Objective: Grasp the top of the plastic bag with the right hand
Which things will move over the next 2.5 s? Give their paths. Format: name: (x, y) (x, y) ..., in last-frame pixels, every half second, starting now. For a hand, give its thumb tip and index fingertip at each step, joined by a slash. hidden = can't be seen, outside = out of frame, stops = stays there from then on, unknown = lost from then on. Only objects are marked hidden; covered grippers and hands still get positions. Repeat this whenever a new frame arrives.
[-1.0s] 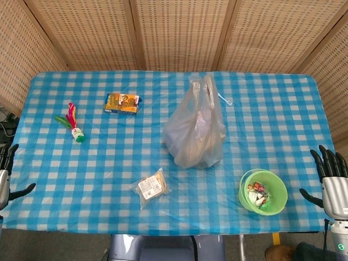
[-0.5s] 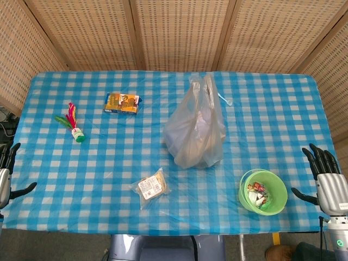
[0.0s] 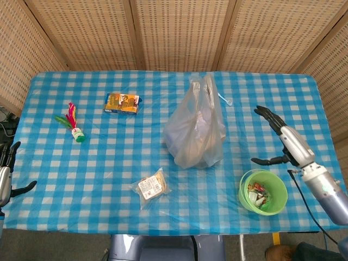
translucent plastic bag: (196, 127) (196, 127) (192, 130) (188, 133) (183, 138) (182, 141)
right robot hand: (251, 159)/(254, 110) (210, 134)/(213, 87) (189, 130)/(190, 92) (170, 126)/(163, 97) (170, 130)/(169, 108) (173, 136)/(185, 109)

